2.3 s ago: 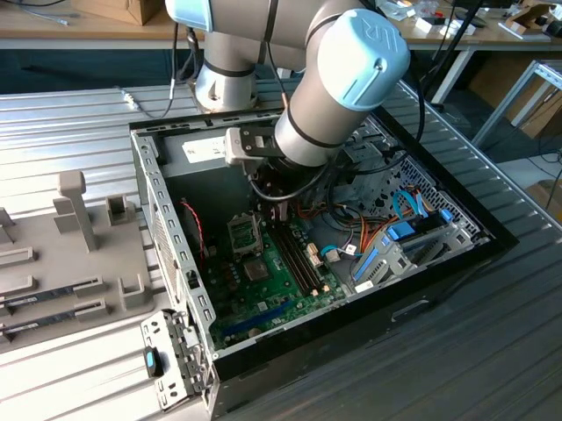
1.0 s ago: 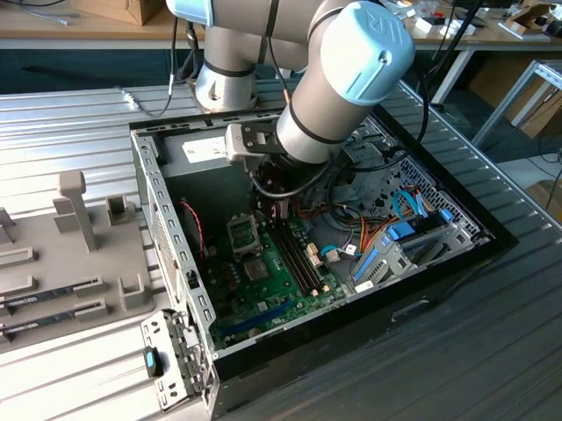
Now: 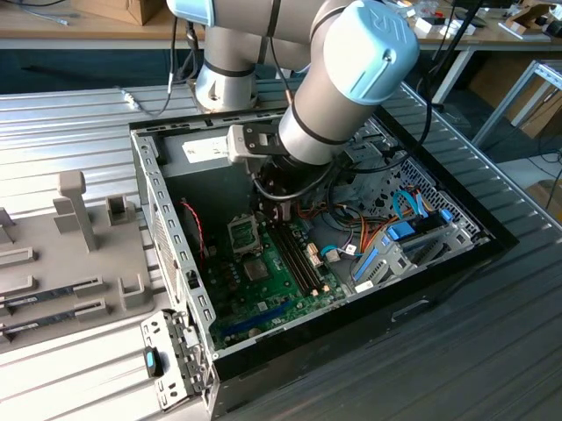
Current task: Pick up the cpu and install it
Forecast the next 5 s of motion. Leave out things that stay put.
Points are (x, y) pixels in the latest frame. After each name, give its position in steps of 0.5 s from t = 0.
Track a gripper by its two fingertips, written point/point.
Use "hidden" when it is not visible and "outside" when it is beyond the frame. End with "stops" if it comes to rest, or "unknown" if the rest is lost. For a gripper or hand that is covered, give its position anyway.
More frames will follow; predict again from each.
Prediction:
gripper: (260, 209)/(260, 209) (260, 209)/(261, 209) (262, 209)/(262, 209) (262, 210)/(262, 210) (264, 211)/(264, 212) (265, 213)/(265, 213) (266, 215)/(266, 215) (268, 217)/(268, 218) (268, 218)/(268, 219) stops

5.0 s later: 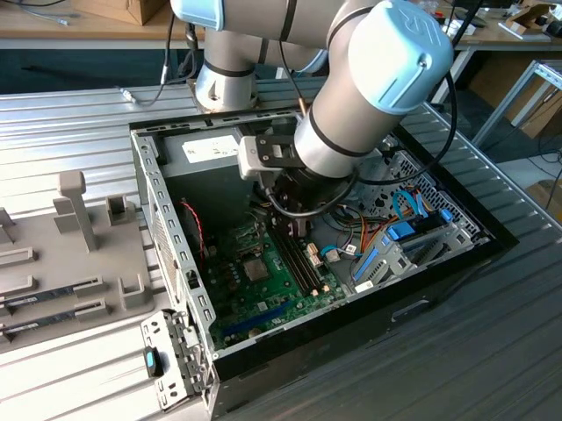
metal CPU socket cover plate: (249, 243) (249, 244) (249, 245) (249, 246) (250, 248) (251, 251) (253, 259) (255, 267) stops
thin metal socket lever: (261, 232) (261, 234) (262, 234) (262, 236) (263, 238) (265, 240) (266, 243) (267, 246) (268, 249) (269, 252) (270, 255)
gripper: (270, 222)/(270, 222) (271, 224)/(271, 225) (272, 226)/(272, 227) (273, 228)/(273, 228) (275, 231)/(275, 231) (276, 233)/(276, 233) (276, 234)/(276, 234) (278, 233)/(278, 233) (283, 239)/(283, 239) stops

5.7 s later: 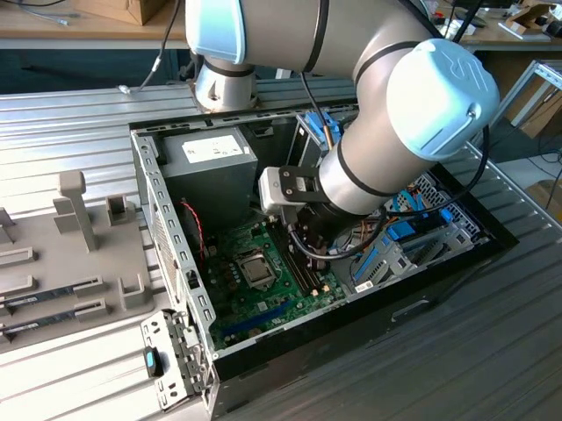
gripper: (286, 246)/(286, 247) (287, 248)/(287, 249) (291, 257)/(291, 257) (298, 261)/(299, 261) (293, 262)/(294, 262) (288, 272)/(288, 272) stops

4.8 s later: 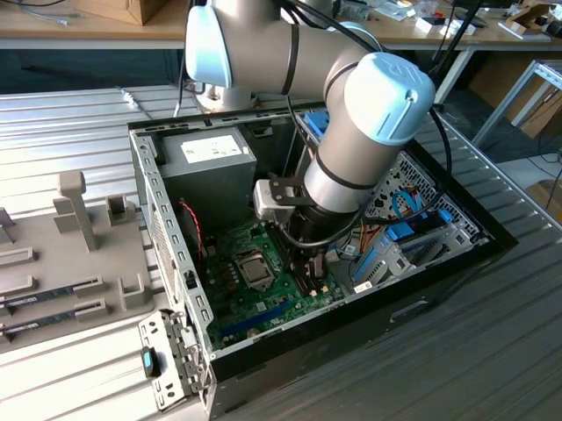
gripper: (288, 269)/(288, 269) (287, 271)/(287, 272) (284, 272)/(284, 272) (286, 267)/(286, 267) (286, 263)/(286, 263) (284, 258)/(284, 258) (282, 251)/(282, 251) (279, 243)/(279, 243) (276, 239)/(276, 239) (274, 235)/(274, 236) (272, 232)/(272, 233)

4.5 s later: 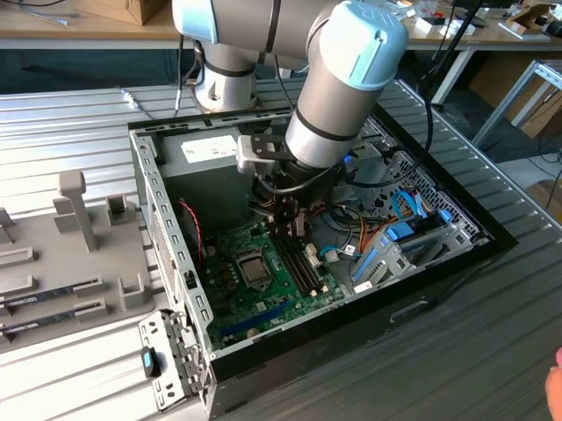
gripper: (274, 235)/(274, 236) (272, 232)/(272, 233) (271, 233)/(272, 233) (274, 236)/(274, 236) (277, 231)/(277, 231) (280, 227)/(280, 227) (278, 222)/(278, 222) (277, 221)/(277, 221) (274, 219)/(274, 219) (264, 219)/(264, 219) (263, 221)/(263, 221)

